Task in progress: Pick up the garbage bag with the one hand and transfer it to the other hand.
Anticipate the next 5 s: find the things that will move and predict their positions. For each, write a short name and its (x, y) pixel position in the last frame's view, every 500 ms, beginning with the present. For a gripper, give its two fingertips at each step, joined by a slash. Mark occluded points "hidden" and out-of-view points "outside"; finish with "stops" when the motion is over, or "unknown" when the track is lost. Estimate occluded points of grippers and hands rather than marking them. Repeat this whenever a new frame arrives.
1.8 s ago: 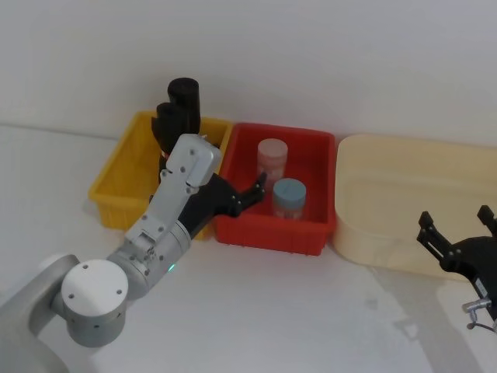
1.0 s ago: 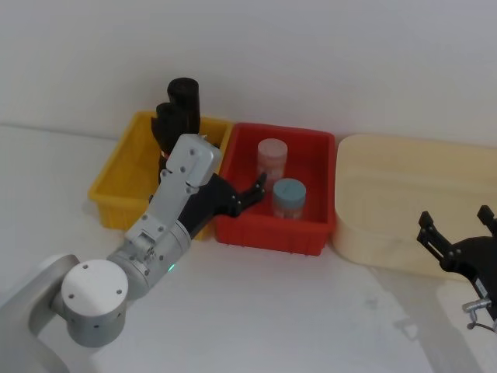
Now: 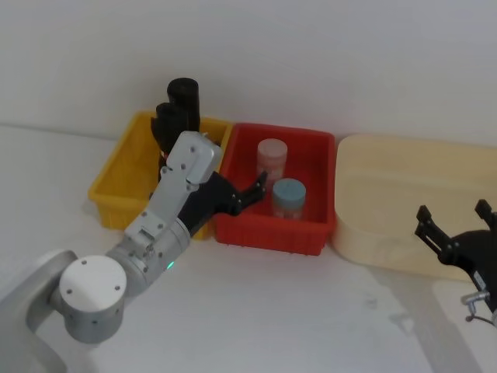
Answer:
left gripper: (216, 145)/(265, 175) (199, 121)/(248, 155) (125, 96)/(172, 129) (110, 99)/(157, 128) (95, 101)/(142, 126) (100, 110)/(145, 134) (112, 116)/(155, 141) (124, 117)/(166, 143) (138, 116)/(177, 143) (150, 117)/(184, 142) (161, 120)/(183, 140)
right gripper: (422, 210)/(481, 204) (393, 183)/(447, 174) (353, 152)/(401, 142) (322, 150)/(369, 137) (292, 147)/(336, 132) (276, 148)/(319, 132) (266, 149)/(309, 133) (257, 152)/(298, 134) (250, 155)/(291, 137) (248, 160)/(288, 141) (252, 167)/(292, 148)

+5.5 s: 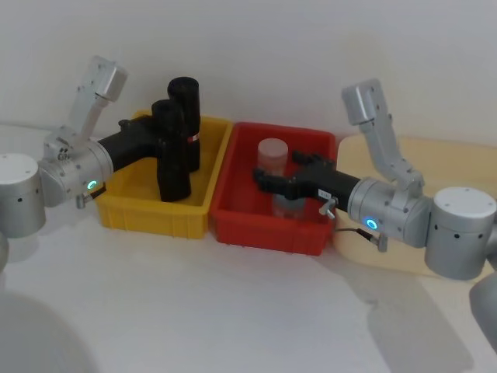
black garbage bag roll: (172, 151) (172, 151) (172, 151) (172, 151) (172, 151) (172, 151) (172, 151) (172, 145) (181, 98) (213, 63) (271, 56)
small jar with blue lid: (289, 200) (289, 200) (289, 200) (289, 200) (289, 200) (290, 199) (290, 199) (293, 195) (310, 160) (357, 135) (420, 138)
left gripper: (171, 123)/(182, 139) (171, 123)/(182, 139) (171, 123)/(182, 139) (171, 123)/(182, 139) (171, 123)/(182, 139) (171, 122)/(182, 138) (171, 122)/(182, 138) (171, 116)/(182, 132) (175, 69)/(186, 86) (205, 32)/(216, 50) (266, 25)/(275, 43)
right gripper: (256, 173)/(295, 155) (268, 186)/(305, 166) (273, 191)/(309, 170) (270, 199)/(305, 176) (269, 203)/(304, 180) (274, 200)/(297, 185) (274, 200)/(297, 185) (277, 196)/(300, 180) (294, 155)/(319, 141) (339, 128)/(367, 114) (401, 130)/(431, 117)

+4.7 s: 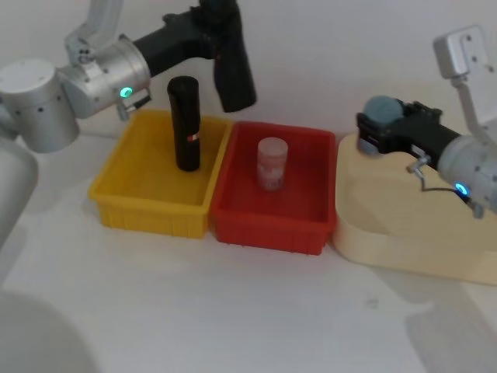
black garbage bag roll: (228, 51) (300, 60) (353, 85) (365, 93) (369, 96) (370, 98) (372, 98) (375, 96) stops
small jar with blue lid: (379, 127) (447, 146) (451, 207) (447, 198) stops
left gripper: (220, 19)/(230, 37) (297, 29)/(304, 47) (358, 51)/(362, 70) (374, 57)/(376, 77) (378, 60)/(380, 80) stops
right gripper: (360, 120)/(389, 105) (429, 137)/(459, 125) (450, 150)/(494, 141) (443, 155)/(491, 144) (415, 154)/(463, 140) (364, 147)/(411, 130) (361, 141)/(408, 125) (364, 133)/(411, 118) (360, 123)/(406, 110) (356, 118)/(397, 107) (357, 117)/(391, 107)

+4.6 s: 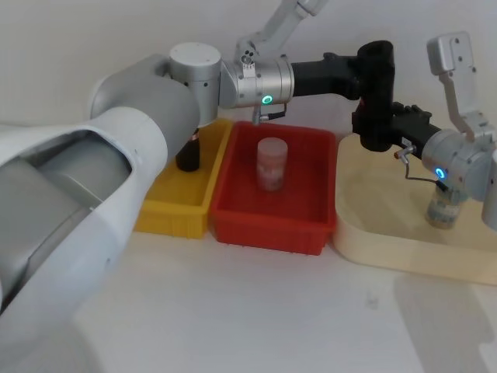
black garbage bag roll: (376, 96) (377, 95) (377, 95) (377, 95) (377, 95) (377, 95) (377, 94) (413, 94) (449, 95) (439, 121) (416, 154)
left gripper: (380, 63)/(383, 82) (380, 63)/(383, 82) (380, 63)/(383, 82) (380, 63)/(383, 82) (380, 63)/(383, 82) (380, 63)/(383, 82) (374, 58)/(395, 78) (371, 58)/(397, 81) stops
right gripper: (355, 117)/(395, 107) (357, 116)/(390, 107) (359, 116)/(386, 107) (359, 116)/(386, 107) (359, 116)/(386, 107) (359, 116)/(386, 107) (359, 115)/(386, 106) (392, 114)/(419, 107) (425, 113)/(453, 107) (435, 114)/(468, 110) (439, 115)/(479, 112)

